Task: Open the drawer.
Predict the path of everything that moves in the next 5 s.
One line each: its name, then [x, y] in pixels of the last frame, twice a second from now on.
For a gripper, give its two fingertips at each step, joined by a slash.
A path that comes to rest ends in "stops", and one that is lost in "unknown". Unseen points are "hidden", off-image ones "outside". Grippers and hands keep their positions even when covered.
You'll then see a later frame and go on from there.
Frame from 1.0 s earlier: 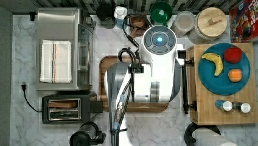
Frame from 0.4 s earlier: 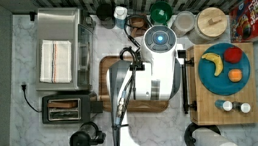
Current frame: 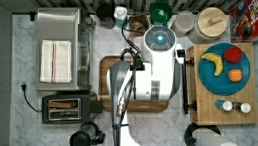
gripper: [161, 75]/[144, 63] [166, 76]/[146, 69] [184, 83]/[164, 78] [191, 83]/[172, 80] [197, 77]/[177, 77] [199, 83]/[180, 83] [194, 87]/[176, 87] [191, 90]/[174, 91] [190, 89]/[173, 89] [189, 87]/[173, 84] [188, 85]/[172, 81]

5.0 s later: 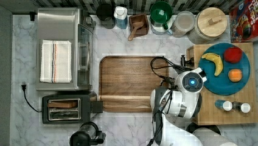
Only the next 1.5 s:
wooden drawer with black handle: [215, 85] [204, 85] [183, 85] [177, 86]
small bag of chips: hidden hidden [180, 74] [173, 74]
white rectangular bar: hidden hidden [184, 96] [177, 97]
gripper: [188, 85]/[172, 81] [175, 82]/[160, 76] [152, 80]/[136, 78] [146, 82]/[130, 80]

